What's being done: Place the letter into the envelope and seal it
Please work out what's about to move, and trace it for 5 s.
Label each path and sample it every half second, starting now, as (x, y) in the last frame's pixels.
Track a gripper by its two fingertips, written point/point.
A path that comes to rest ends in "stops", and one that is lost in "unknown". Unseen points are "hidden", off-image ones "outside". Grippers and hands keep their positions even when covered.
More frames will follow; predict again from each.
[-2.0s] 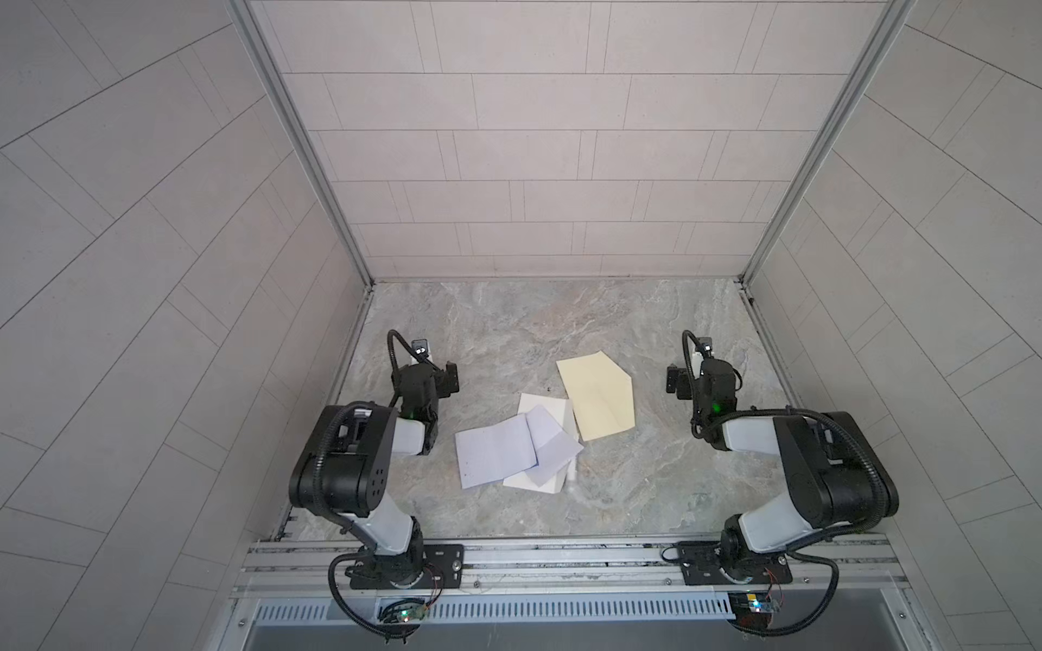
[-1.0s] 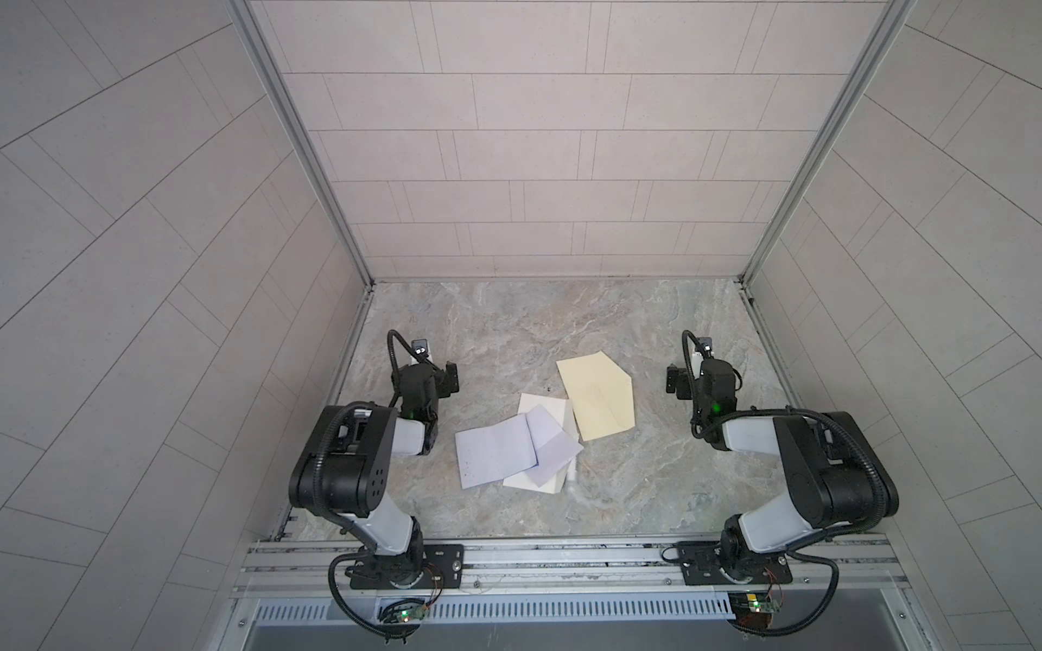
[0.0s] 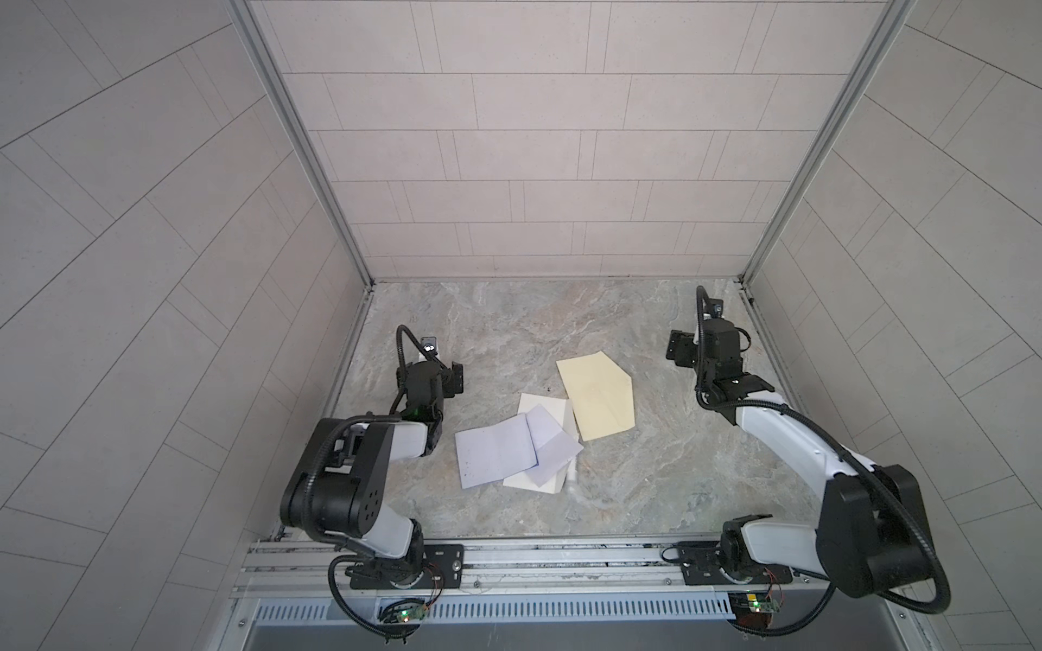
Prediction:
small lavender letter: (549, 446) (548, 446) (548, 446) (550, 447) (573, 401) (596, 367) (596, 359) (593, 360) (591, 369) (592, 393) (593, 412)
left gripper: (459, 368)/(459, 391) (514, 374)/(509, 398) (528, 410)/(521, 432) (534, 411)/(528, 433) (554, 383)/(547, 405) (576, 382)/(563, 406) (591, 402)/(575, 426) (593, 399)/(578, 419) (589, 389)/(580, 405) (586, 366)/(580, 377) (583, 353)/(579, 360)
right gripper: (672, 334)/(668, 358) (575, 423)/(586, 444) (566, 446)/(576, 459) (574, 445)/(580, 452) (597, 407)/(600, 414) (613, 379)/(615, 384) (606, 367)/(609, 372) (600, 365)/(604, 370) (600, 366)/(603, 371) (608, 357)/(613, 366) (614, 354)/(620, 366)

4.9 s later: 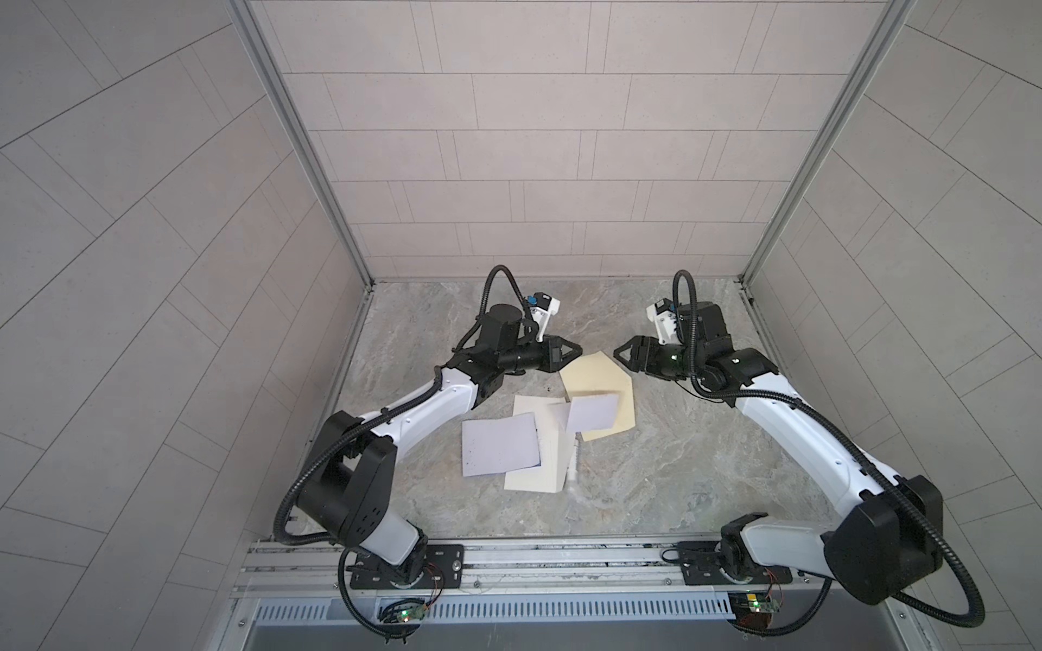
small lavender letter: (593, 412) (593, 412) (593, 413) (593, 407) (597, 375) (600, 348) (602, 337) (601, 333) (599, 339) (609, 334) (617, 328)
left gripper: (583, 348)/(580, 355) (585, 371)/(578, 380) (586, 394)/(577, 406) (588, 405)/(578, 419) (591, 374)/(585, 382) (593, 346)/(591, 351) (594, 337)/(593, 340) (594, 336)/(592, 339) (591, 339)/(590, 344) (595, 335)/(593, 340) (602, 344)/(598, 349)
right gripper: (614, 350)/(620, 363) (613, 368)/(620, 380) (613, 386)/(620, 397) (612, 397)/(619, 407) (608, 383)/(615, 391) (605, 367)/(611, 374) (599, 346)/(604, 354) (597, 338)/(602, 344) (604, 333)/(608, 339) (615, 326)/(619, 333) (629, 318)/(632, 325)

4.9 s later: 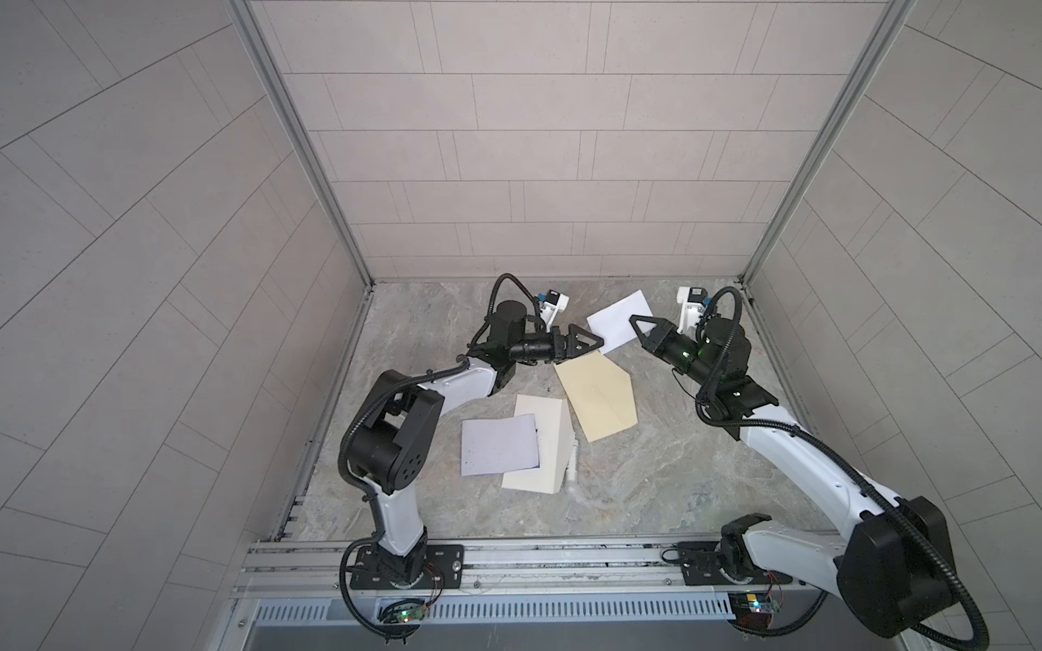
small lavender letter: (620, 322) (605, 350) (589, 378) (582, 414) (580, 422) (615, 397) (625, 391) (627, 393) (627, 398) stops
left gripper: (604, 340)/(601, 345) (591, 359)/(589, 364) (579, 379)/(577, 383) (574, 410)/(571, 415) (572, 413)/(569, 418) (568, 365)/(564, 374) (570, 360)/(566, 371) (573, 369)/(568, 381) (577, 375)/(570, 387) (586, 373)/(579, 385) (592, 374)/(585, 385)
right gripper: (628, 316)/(632, 322) (631, 329)/(635, 336) (633, 342)/(638, 350) (593, 385)/(599, 392) (580, 402)/(585, 407) (616, 384)/(621, 394) (628, 380)/(631, 391) stops

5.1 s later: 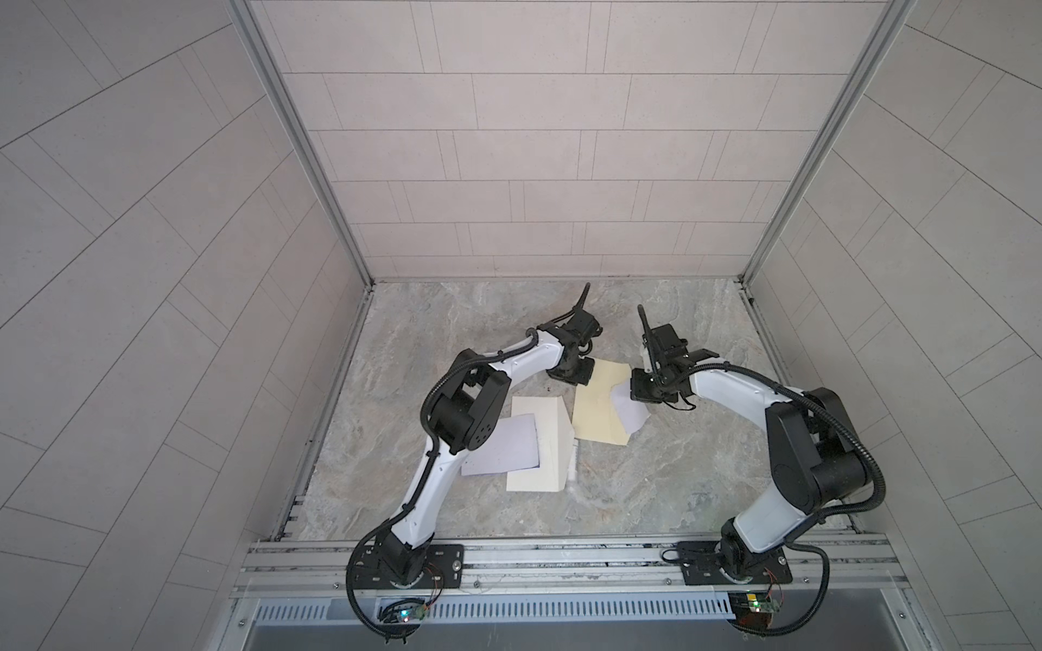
right gripper: (630, 387)/(633, 399) (627, 395)/(630, 407) (621, 396)/(624, 407) (614, 397)/(618, 407) (614, 395)/(617, 405) (614, 400)/(619, 410) (602, 402)/(607, 410) (600, 392)/(605, 401) stops

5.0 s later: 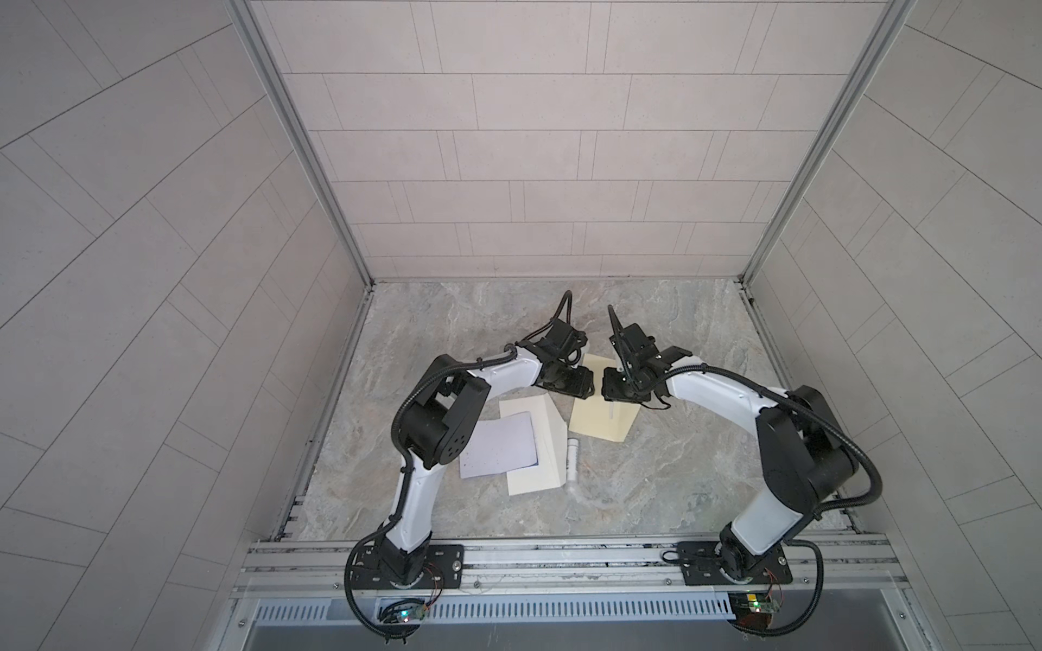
white glue stick: (571, 461) (573, 461) (580, 462) (592, 464) (605, 468) (620, 463) (637, 456) (652, 402) (640, 382) (631, 377) (625, 374)
white glue cap: (571, 477) (573, 477) (578, 478) (591, 480) (605, 484) (621, 479) (638, 472) (645, 417) (632, 396) (622, 390) (614, 388)
left gripper: (593, 387)/(586, 399) (567, 343)/(565, 366) (552, 339)/(550, 363) (550, 339)/(548, 363) (550, 340)/(550, 364) (558, 342)/(557, 367) (568, 345)/(565, 369) (610, 378)/(597, 397) (629, 391)/(609, 406) (628, 393)/(609, 406) (621, 395)/(605, 407)
right gripper: (602, 387)/(607, 400) (569, 431)/(583, 450) (567, 443)/(583, 460) (581, 456)/(595, 466) (596, 464)/(608, 471) (612, 457)/(624, 464) (628, 446)/(640, 453) (646, 391)/(655, 400) (635, 374)/(643, 382) (626, 367)/(634, 376) (622, 362)/(629, 371)

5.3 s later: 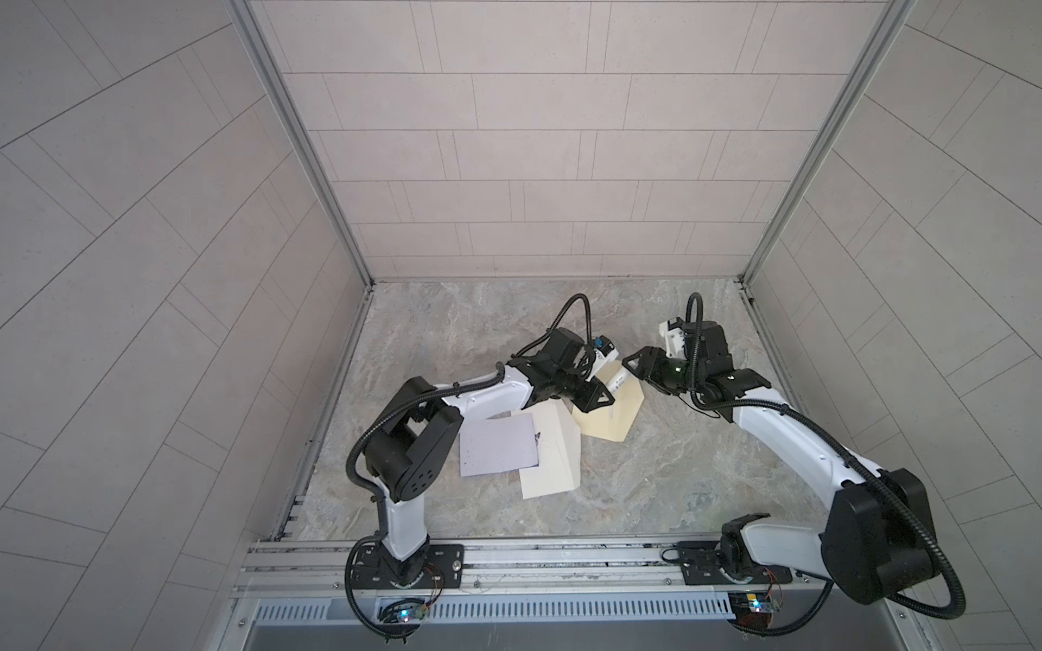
white glue stick: (622, 374) (622, 376) (635, 380) (641, 386) (640, 388) (635, 391) (618, 382) (608, 375) stops
white glue cap: (611, 389) (611, 391) (596, 405) (568, 418) (557, 427) stops
left gripper: (614, 397)/(601, 409) (615, 402)/(609, 409) (601, 407)/(593, 415) (573, 415)/(563, 424) (565, 424)/(552, 435) (574, 419)/(558, 433) (600, 406)/(581, 420) (613, 395)/(595, 407) (611, 388)/(598, 398) (606, 392)/(594, 402) (606, 395)/(594, 405)
right gripper: (622, 361)/(628, 369) (619, 363)/(627, 371) (633, 364)/(641, 374) (640, 370)/(647, 380) (638, 372)/(646, 382) (632, 375)/(640, 384) (614, 372)/(621, 381) (602, 368)/(609, 376) (600, 366)/(608, 374) (602, 365)/(611, 373) (599, 373)/(606, 379)

